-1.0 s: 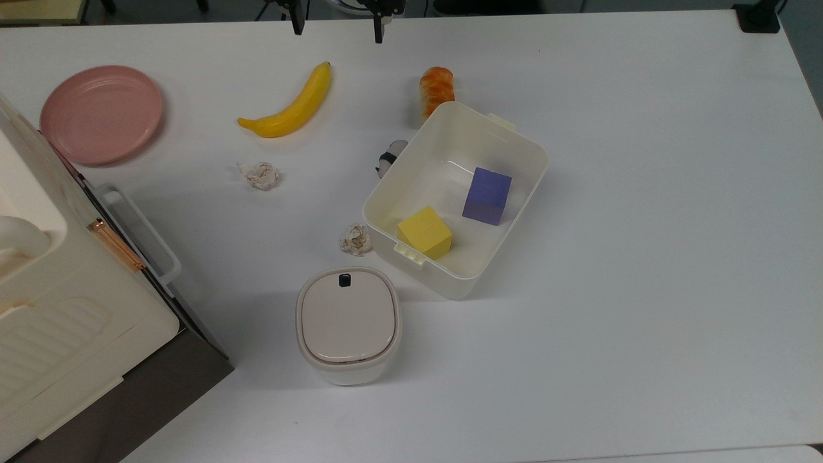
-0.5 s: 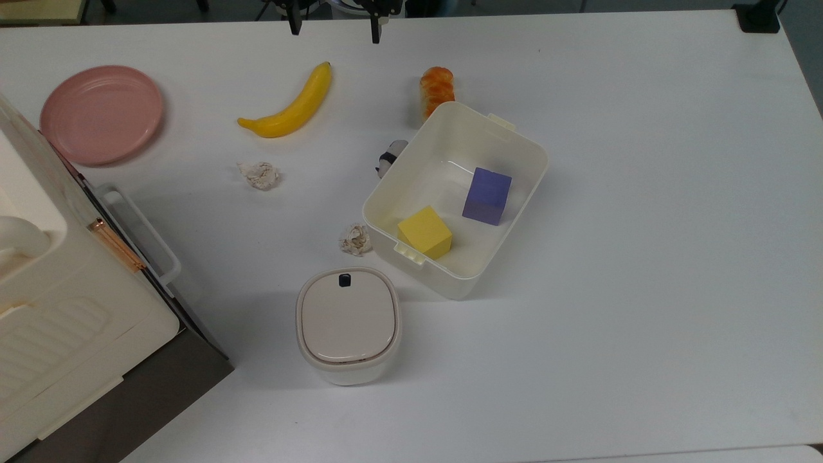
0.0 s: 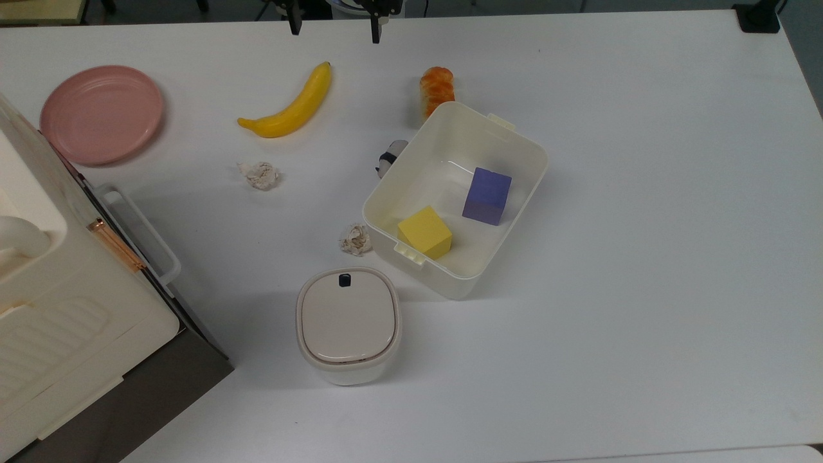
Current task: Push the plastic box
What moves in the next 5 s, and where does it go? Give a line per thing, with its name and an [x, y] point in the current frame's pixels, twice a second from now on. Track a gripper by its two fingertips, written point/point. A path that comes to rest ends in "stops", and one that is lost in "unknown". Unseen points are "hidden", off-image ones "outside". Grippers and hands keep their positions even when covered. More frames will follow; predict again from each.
translucent white plastic box: [455, 199] [455, 199] [455, 199] [455, 199] [455, 199] [455, 199] [455, 199] [455, 199] [456, 200] [464, 203] [493, 221]
yellow cube: [426, 234] [426, 234] [426, 234] [426, 234] [426, 234] [426, 234] [426, 234] [426, 234] [427, 235] [433, 238] [463, 255]
blue cube: [487, 195] [487, 195] [487, 195] [487, 195] [487, 195] [487, 195] [487, 195] [487, 195] [488, 196] [492, 197] [519, 210]
gripper: [301, 29]/[373, 37] [301, 29]/[373, 37] [300, 32]/[373, 34] [302, 58]/[364, 33] [304, 107]/[351, 73] [316, 139]/[357, 104] [338, 157]/[374, 119] [353, 167]/[386, 129] [356, 173]/[389, 135] [374, 196]/[404, 158] [404, 218]/[430, 178]

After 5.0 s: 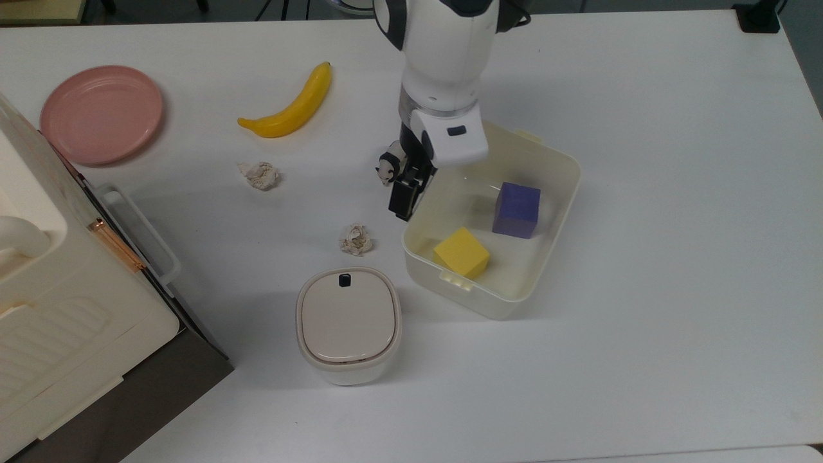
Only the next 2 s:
translucent white plastic box: [491, 220] [536, 238] stops
yellow cube: [462, 255] [504, 272] stops
blue cube: [517, 210] [556, 225] stops
gripper: [403, 217]/[429, 177] [442, 244]/[463, 204] [430, 238]/[455, 200] [355, 119]/[412, 100] [307, 33]/[380, 39]

